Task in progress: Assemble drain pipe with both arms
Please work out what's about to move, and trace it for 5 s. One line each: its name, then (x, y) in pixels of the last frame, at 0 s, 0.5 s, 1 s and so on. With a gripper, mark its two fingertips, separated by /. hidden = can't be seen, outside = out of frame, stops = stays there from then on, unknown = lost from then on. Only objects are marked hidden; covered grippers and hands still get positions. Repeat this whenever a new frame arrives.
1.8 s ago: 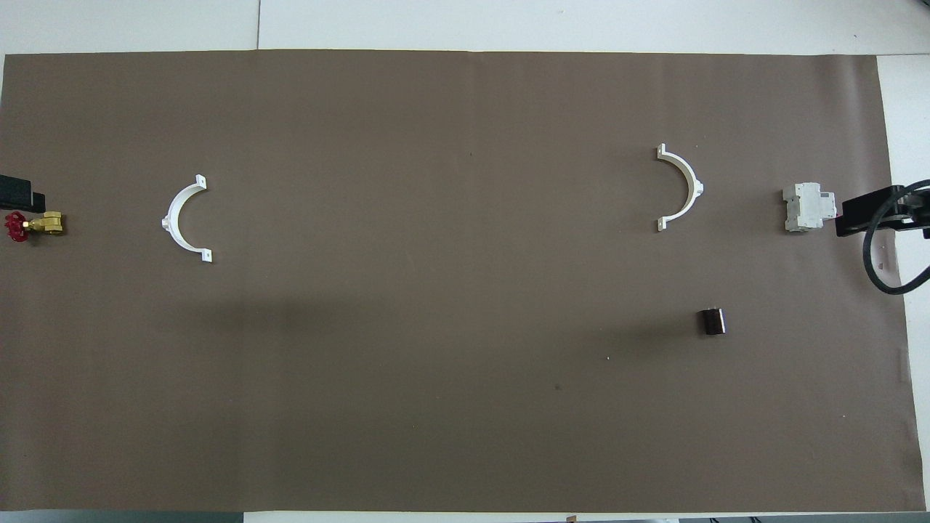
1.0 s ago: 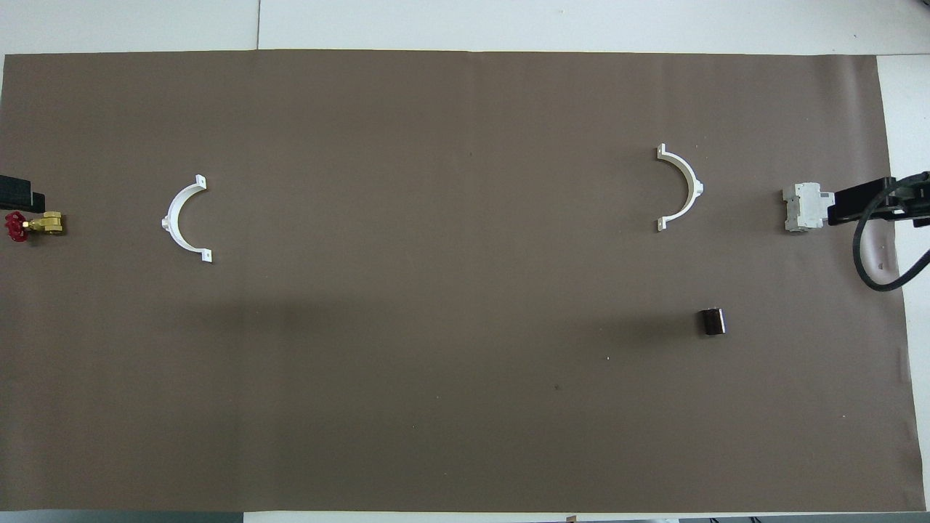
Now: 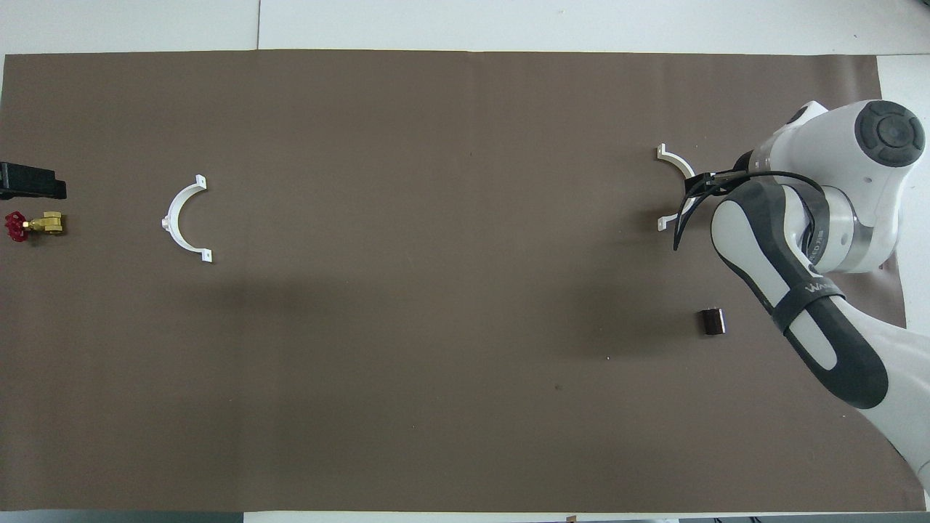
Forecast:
white half-ring pipe clamp: (186, 218) (186, 218) (186, 218) (186, 218) (186, 218) (186, 216) (185, 216) (181, 212) (178, 207) (192, 196) (259, 184)
white half-ring pipe clamp: (680, 187) (680, 187) (680, 187) (680, 187) (680, 187) (665, 181) (572, 169) (450, 199) (443, 211) stops
robot's left gripper: (55, 189)/outside (140, 193)/(80, 195) (173, 197)/(119, 199) (191, 217)/(142, 219) (183, 217)/(157, 220) (175, 217)/(163, 218) (173, 217)/(161, 218) (169, 215)/(158, 216) (166, 208)/(154, 209) (168, 197)/(156, 198) (251, 184)/(238, 185)
robot's right gripper: (740, 188)/(690, 192) (722, 189)/(684, 192) (717, 181)/(684, 184) (706, 180)/(678, 183) (703, 187)/(677, 189) (696, 184)/(685, 185) (584, 167)/(572, 166) (465, 203)/(454, 202) (464, 214)/(453, 214) (468, 211)/(438, 211) (585, 146)/(539, 146)

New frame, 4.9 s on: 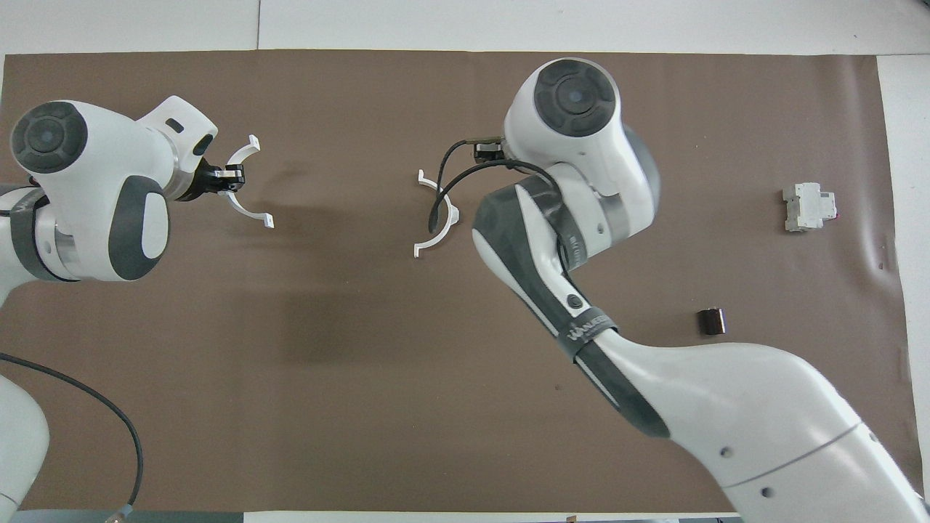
white half-ring pipe clamp: (244, 183) (333, 190) (357, 186) (370, 191) (385, 203) (395, 211) (399, 214) stops
robot's left gripper: (233, 184)/(221, 185) (323, 188)/(311, 189) (349, 184)/(337, 184) (363, 189)/(352, 189) (371, 195)/(360, 195) (382, 205)/(370, 204) (390, 208)/(379, 208) (389, 211)/(378, 210) (391, 213)/(379, 212) (401, 208)/(356, 205) (305, 169)/(248, 174)
robot's right gripper: (544, 158)/(501, 157) (771, 151)/(704, 152) (889, 182)/(807, 179) (883, 226)/(800, 224) (888, 226)/(805, 224) (885, 224)/(803, 222) (890, 226)/(808, 223) (906, 232)/(824, 227) stops

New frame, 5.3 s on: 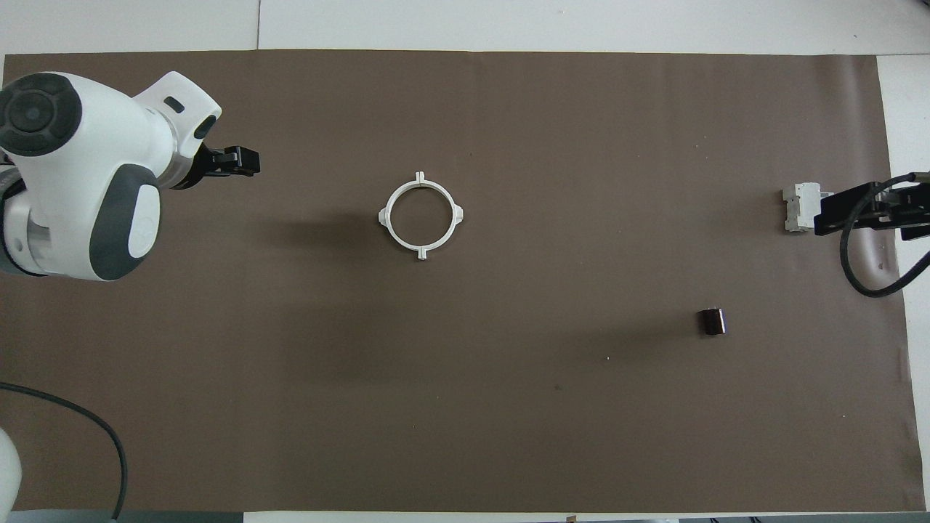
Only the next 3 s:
robot's left gripper: (247, 168)/(187, 173) (156, 179)/(89, 187) (84, 186)/(9, 197) (34, 203)/outside (37, 208)/outside (20, 210)/outside (11, 215)/outside

